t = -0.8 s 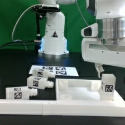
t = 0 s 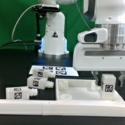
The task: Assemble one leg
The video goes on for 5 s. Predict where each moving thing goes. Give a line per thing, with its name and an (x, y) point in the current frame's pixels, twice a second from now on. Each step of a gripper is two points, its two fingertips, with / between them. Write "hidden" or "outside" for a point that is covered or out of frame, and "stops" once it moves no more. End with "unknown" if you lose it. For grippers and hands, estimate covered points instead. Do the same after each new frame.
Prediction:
gripper: (101, 86)/(117, 86) (104, 85)/(115, 87) (108, 86)/(114, 89) (104, 85)/(120, 90) (99, 82)/(122, 83) (98, 83)/(120, 81) (103, 82)/(114, 82) (104, 81)/(114, 83) (108, 81)/(113, 84) (110, 81)/(112, 85) (109, 80)/(114, 87)

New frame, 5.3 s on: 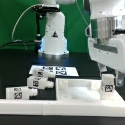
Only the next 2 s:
white square leg with marker tags: (108, 88) (108, 88) (108, 88) (106, 88) (104, 88)
white square tabletop with corner sockets: (86, 91) (86, 91) (86, 91) (85, 91) (83, 90)
gripper: (105, 78)/(118, 84) (100, 78)/(122, 81) (98, 82)/(123, 84) (102, 82)/(114, 84) (99, 82)/(110, 84)

